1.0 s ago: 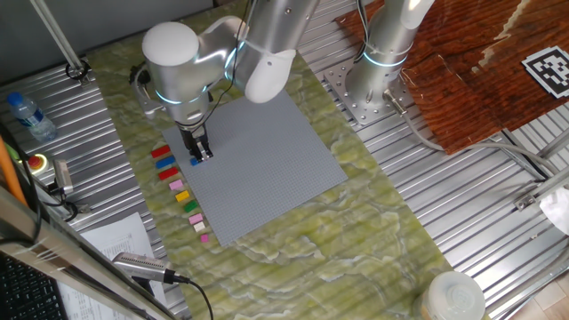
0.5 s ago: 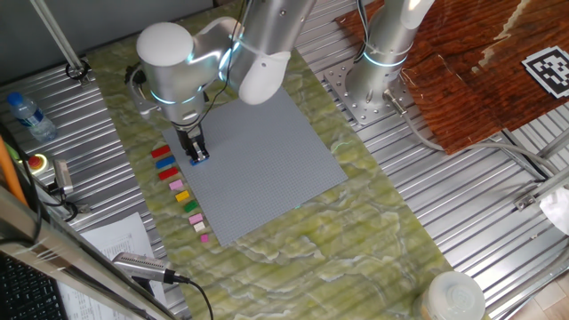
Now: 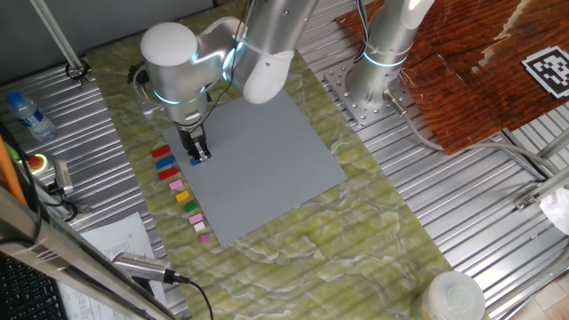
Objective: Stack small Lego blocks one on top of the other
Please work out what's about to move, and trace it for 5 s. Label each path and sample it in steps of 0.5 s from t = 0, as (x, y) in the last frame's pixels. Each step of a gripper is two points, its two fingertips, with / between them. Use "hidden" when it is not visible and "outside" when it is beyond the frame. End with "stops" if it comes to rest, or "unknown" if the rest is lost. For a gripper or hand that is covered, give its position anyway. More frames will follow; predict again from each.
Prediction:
gripper: (198, 159)/(198, 159) (198, 151)/(198, 151) (194, 149)/(194, 149) (192, 143)/(192, 143) (192, 143)/(192, 143) (191, 143)/(191, 143) (192, 140)/(192, 140) (191, 134)/(191, 134) stops

